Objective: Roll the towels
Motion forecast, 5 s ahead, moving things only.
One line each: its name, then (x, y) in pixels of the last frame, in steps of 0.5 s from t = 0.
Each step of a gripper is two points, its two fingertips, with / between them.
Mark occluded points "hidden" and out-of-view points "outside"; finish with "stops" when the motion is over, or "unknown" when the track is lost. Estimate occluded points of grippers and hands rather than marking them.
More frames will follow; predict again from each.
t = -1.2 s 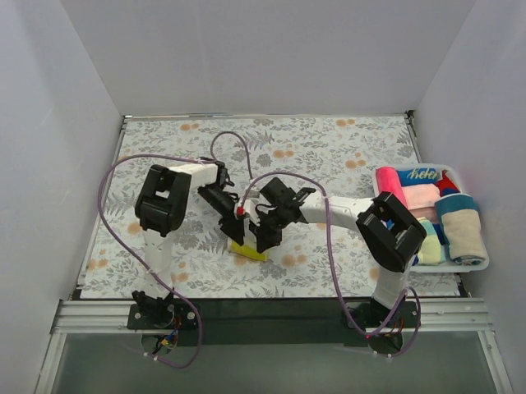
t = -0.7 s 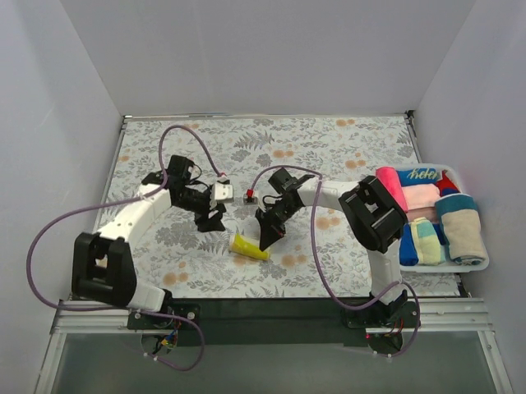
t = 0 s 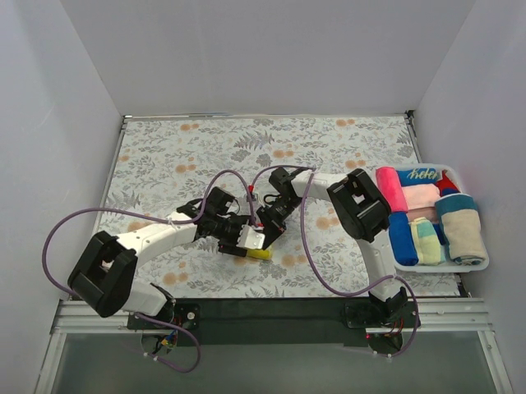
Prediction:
yellow towel: (252, 248) (252, 249) (257, 247) (261, 247) (265, 251) (261, 258) (258, 260) (265, 257) (291, 210) (367, 185) (418, 208)
robot's left gripper: (244, 242)/(247, 256) (244, 246)/(246, 260) (248, 253)/(248, 256) (256, 251)/(257, 253) (260, 253)/(260, 253) (255, 262)/(256, 262) (254, 263)/(255, 262) (246, 253)/(252, 250) (232, 201)/(245, 206) (233, 186)/(248, 191) (237, 176)/(252, 178)
robot's right gripper: (262, 249)/(262, 249) (263, 249)/(263, 249) (263, 248)/(263, 248) (293, 224)/(299, 216) (283, 236)/(285, 225) (264, 261)/(265, 245) (264, 271)/(264, 257) (267, 265)/(267, 263) (290, 218)/(292, 215) (364, 189)/(367, 187) (421, 212)/(424, 211)

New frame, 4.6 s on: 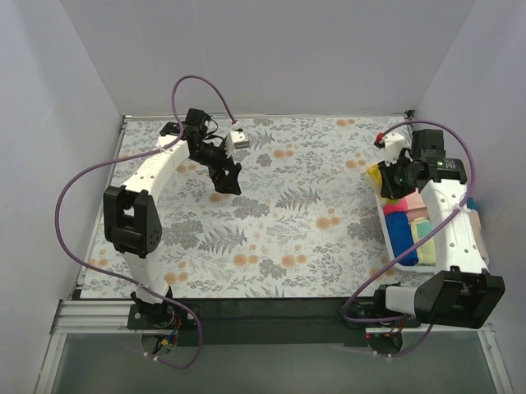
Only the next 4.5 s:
yellow towel: (385, 182) (426, 215) hidden hidden hidden hidden hidden hidden (440, 231) (438, 230)
robot's right gripper: (383, 192)/(386, 191) (426, 222)/(429, 221) (452, 225)/(456, 225) (449, 243)/(453, 242) (457, 233)/(461, 232) (442, 239)/(446, 238) (433, 240)/(436, 240) (429, 241)/(442, 239) (425, 236)/(447, 233) (425, 209)/(460, 205)

